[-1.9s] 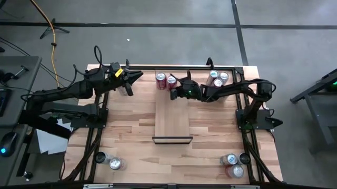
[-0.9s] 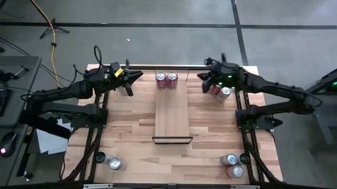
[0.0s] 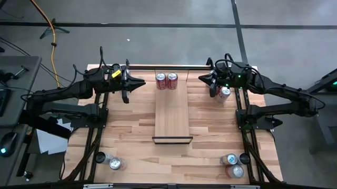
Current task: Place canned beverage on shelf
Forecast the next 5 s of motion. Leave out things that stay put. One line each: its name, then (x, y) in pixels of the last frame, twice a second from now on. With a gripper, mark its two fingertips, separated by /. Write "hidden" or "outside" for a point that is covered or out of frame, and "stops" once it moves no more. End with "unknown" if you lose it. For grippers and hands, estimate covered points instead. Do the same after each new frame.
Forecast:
red soda can: (216, 87) (216, 87) (216, 87) (216, 87) (212, 85) (204, 84) (193, 89) (183, 94) (180, 96) stops
robot's right gripper: (199, 77)/(199, 77) (201, 75)/(202, 74) (212, 83)/(222, 81) (211, 85)/(223, 83) (210, 86)/(220, 85) (198, 78)/(207, 76) (183, 86)/(191, 81) (179, 94)/(186, 89) (176, 98)/(185, 92) (176, 95)/(184, 89) (179, 92)/(186, 84)

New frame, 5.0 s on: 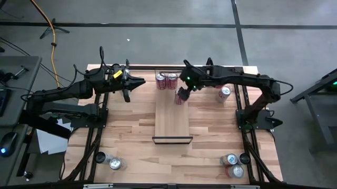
red soda can: (180, 97) (180, 97) (180, 97) (180, 91) (180, 88) (182, 85) (182, 84) stops
robot's left gripper: (145, 80)/(145, 80) (144, 79)/(144, 79) (144, 78)/(144, 78) (144, 78)/(144, 78) (144, 78)/(144, 78) (144, 78)/(144, 78) (144, 78)/(144, 78) (145, 77)/(145, 77) (148, 80)/(148, 80) (148, 79)/(148, 79) (127, 75)/(133, 79)
robot's right gripper: (179, 92)/(186, 84) (183, 108)/(183, 108) (180, 102)/(180, 102) (178, 93)/(178, 93) (176, 92)/(176, 92) (177, 88)/(177, 88) (175, 86)/(175, 86) (190, 82)/(190, 82) (195, 78)/(195, 78) stops

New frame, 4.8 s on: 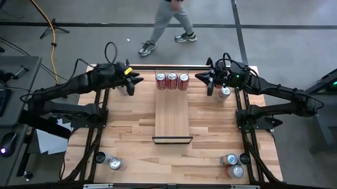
silver soda can: (123, 88) (123, 88) (123, 88) (125, 86) (126, 84) (134, 78) (149, 75) (157, 84) (159, 87) (161, 93) (161, 96)
robot's left gripper: (139, 74)/(141, 77) (112, 76)/(123, 79) (114, 83)/(125, 84) (117, 86)/(128, 85) (119, 85)/(125, 85) (125, 68)/(131, 70) (147, 71)/(148, 76) (150, 77)/(150, 82) (156, 81)/(158, 86) (160, 86)/(162, 91) (159, 90)/(163, 95)

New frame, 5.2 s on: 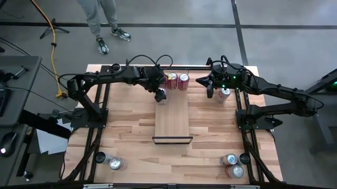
robot's left gripper: (160, 90)/(164, 96) (159, 89)/(164, 96) (142, 62)/(147, 68) (130, 59)/(136, 65) (129, 61)/(135, 67) (129, 60)/(135, 67) (129, 60)/(135, 66) (129, 60)/(135, 66) (129, 59)/(135, 65) (124, 52)/(129, 58) (125, 52)/(131, 58)
robot's right gripper: (196, 80)/(196, 80) (196, 79)/(197, 77) (177, 87)/(181, 81) (160, 88)/(168, 84) (156, 94)/(165, 91) (157, 94)/(167, 90) (155, 93)/(165, 90) (155, 95)/(164, 91) (157, 95)/(165, 91) (159, 100)/(161, 93) (159, 101)/(158, 93)

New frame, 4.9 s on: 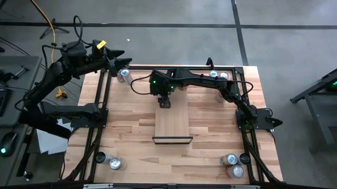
silver soda can: (163, 100) (163, 100) (163, 100) (163, 100) (162, 100) (162, 99) (161, 98) (161, 94) (161, 92) stops
robot's left gripper: (125, 52)/(130, 58) (127, 52)/(133, 58) (127, 52)/(132, 59) (126, 55)/(131, 62) (126, 53)/(131, 60) (126, 52)/(132, 59) (128, 53)/(134, 59) (128, 53)/(134, 59) (128, 53)/(134, 59) (128, 52)/(134, 60) (133, 54)/(138, 63)
robot's right gripper: (159, 101)/(158, 93) (160, 101)/(160, 92) (169, 98)/(169, 89) (178, 111)/(178, 110) (167, 109)/(167, 109) (166, 103)/(166, 103) (162, 104)/(162, 104) (162, 99)/(162, 99) (162, 97)/(162, 97) (161, 99)/(161, 99) (197, 90)/(197, 90)

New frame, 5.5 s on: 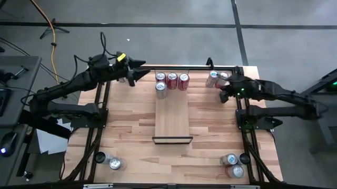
silver soda can: (223, 94) (223, 94) (223, 94) (223, 94) (223, 94) (223, 89) (212, 83) (186, 89) (177, 93) (176, 93) (173, 93)
robot's right gripper: (220, 87)/(220, 87) (221, 90)/(227, 87) (218, 88)/(229, 84) (219, 90)/(231, 89) (219, 93)/(230, 92) (221, 92)/(230, 91) (215, 76)/(224, 74) (185, 90)/(191, 83) (176, 96)/(179, 87) (174, 97)/(179, 89) (173, 98)/(178, 90)

